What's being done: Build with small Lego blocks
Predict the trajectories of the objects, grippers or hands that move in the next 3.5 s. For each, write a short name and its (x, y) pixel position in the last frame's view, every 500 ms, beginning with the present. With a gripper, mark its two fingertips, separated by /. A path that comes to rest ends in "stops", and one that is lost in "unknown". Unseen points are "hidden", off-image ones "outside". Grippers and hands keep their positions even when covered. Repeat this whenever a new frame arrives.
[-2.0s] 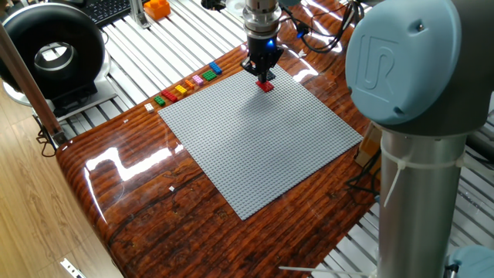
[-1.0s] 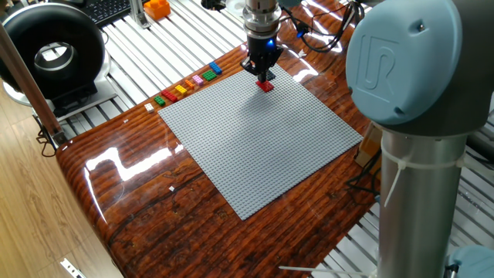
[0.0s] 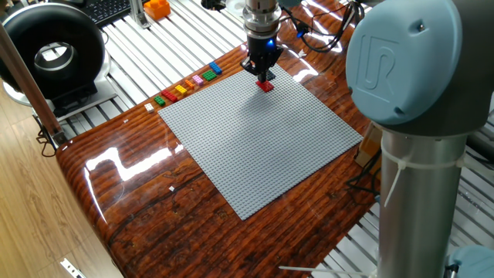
gripper: (262, 81)/(262, 81) (264, 82)/(264, 82) (261, 83)/(262, 83) (261, 83)/(262, 82) (267, 80)/(267, 80) (259, 72)/(259, 72) (246, 59)/(246, 59) (238, 47)/(238, 47)

